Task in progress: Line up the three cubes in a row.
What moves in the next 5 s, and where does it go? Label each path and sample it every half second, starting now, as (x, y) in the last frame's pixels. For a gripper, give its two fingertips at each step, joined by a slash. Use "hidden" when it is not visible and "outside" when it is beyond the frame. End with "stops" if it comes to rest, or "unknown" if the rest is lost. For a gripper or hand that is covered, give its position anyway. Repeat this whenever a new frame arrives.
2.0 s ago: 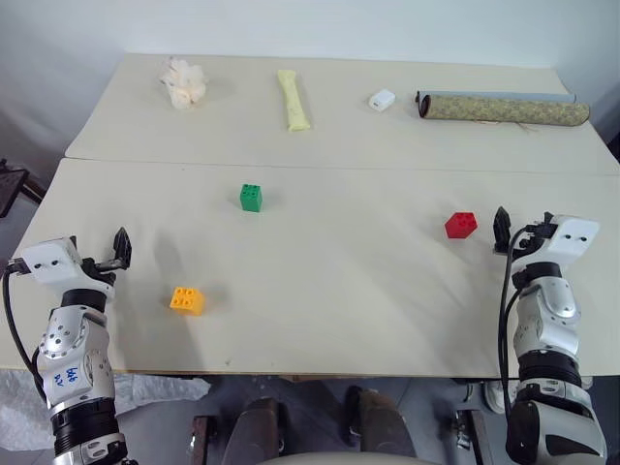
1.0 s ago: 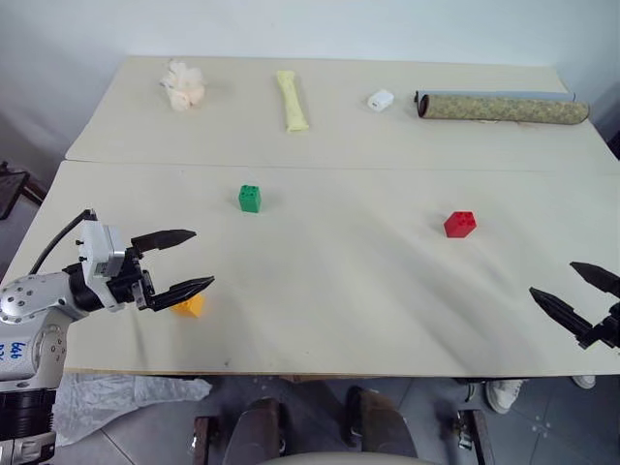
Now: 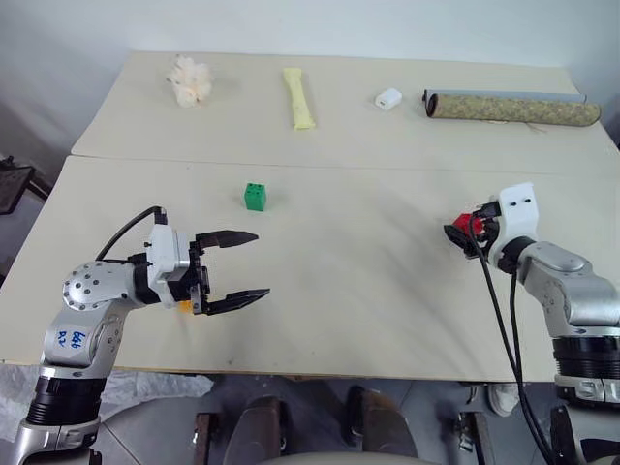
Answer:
red cube: (468, 226) (406, 215) (378, 239) (384, 256) (390, 273) (390, 274) (396, 276) (398, 277) (403, 278) stops
green cube: (255, 197) (247, 198) (246, 198) (245, 198) (245, 199) (245, 199) (252, 198) (254, 197) (260, 196) (262, 194) (310, 209)
left gripper: (259, 236)/(270, 290) (241, 238)/(255, 290) (235, 245)/(250, 294) (231, 246)/(246, 295) (226, 247)/(243, 296) (137, 251)/(171, 287) (57, 283)/(104, 301) (201, 187)/(239, 207) (243, 190)/(274, 198) (252, 190)/(271, 198) (304, 196)/(316, 221)
right gripper: (444, 226)/(475, 210) (390, 227)/(408, 202) (370, 252)/(379, 224) (377, 269)/(384, 242) (385, 286)/(389, 259) (406, 278)/(407, 238) (435, 258)/(441, 213) (443, 258)/(460, 213) (427, 254)/(446, 208) (424, 259)/(442, 214) (470, 274)/(488, 227)

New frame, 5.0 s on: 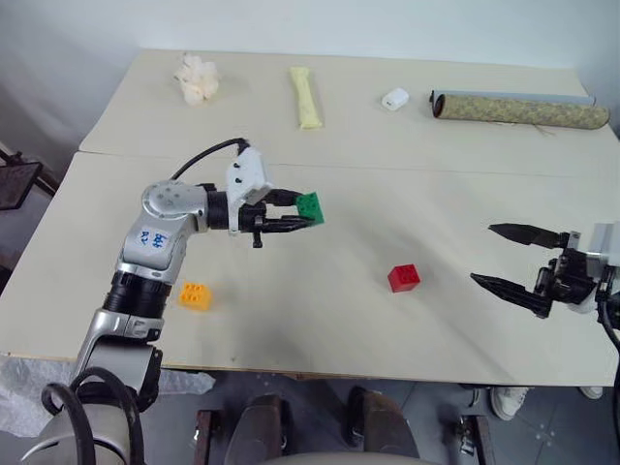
green cube: (310, 209) (361, 276) (350, 279) (350, 275) (341, 274) stops
yellow cube: (196, 295) (194, 296) hidden hidden (187, 300) (194, 296) (193, 298) (193, 299) (210, 292) (237, 281) (264, 271)
left gripper: (304, 196)/(316, 221) (358, 261)/(362, 285) (348, 265)/(351, 288) (343, 252)/(343, 294) (270, 177)/(277, 232) (111, 277)/(139, 313) (168, 282)/(183, 325) (194, 281)/(198, 319) (203, 278)/(209, 305) (216, 265)/(219, 298) (228, 253)/(229, 291)
right gripper: (470, 274)/(488, 227) (492, 306)/(510, 258) (474, 308)/(487, 260) (469, 313)/(478, 264) (431, 290)/(435, 238) (393, 309)/(383, 248) (406, 307)/(397, 250) (420, 310)/(415, 256) (431, 312)/(428, 259) (439, 307)/(439, 256) (448, 302)/(451, 252)

